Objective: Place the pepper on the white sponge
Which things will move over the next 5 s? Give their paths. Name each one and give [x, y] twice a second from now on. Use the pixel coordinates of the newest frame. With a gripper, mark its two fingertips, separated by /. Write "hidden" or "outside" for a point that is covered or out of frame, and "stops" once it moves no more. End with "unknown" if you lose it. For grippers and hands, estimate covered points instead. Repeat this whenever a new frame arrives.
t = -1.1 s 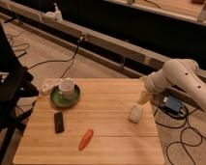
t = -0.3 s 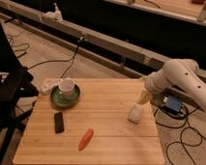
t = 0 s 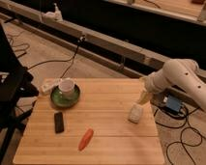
red-orange pepper: [86, 140] [86, 140] [86, 140] [86, 140] [86, 140] [86, 140] [86, 140] [86, 140] [86, 140] [86, 140] [88, 132]
robot's right gripper: [139, 103]/[141, 82] [139, 103]/[141, 82] [139, 103]/[140, 82] [133, 108]/[128, 87] [117, 116]/[107, 94] [104, 127]/[91, 106] [107, 130]/[92, 110] [99, 140]/[83, 122] [90, 147]/[74, 132] [89, 146]/[78, 135] [89, 136]/[87, 134]

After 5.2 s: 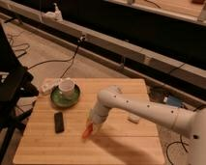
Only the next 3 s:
red-orange pepper: [89, 129] [101, 110] [121, 106] [128, 107] [135, 107] [138, 107] [139, 108]
robot's right gripper: [91, 129]/[90, 128] [102, 112]/[102, 110] [121, 108]/[122, 106] [123, 106]/[123, 105] [134, 109]/[137, 101] [135, 116]/[141, 102] [135, 116]/[142, 102]

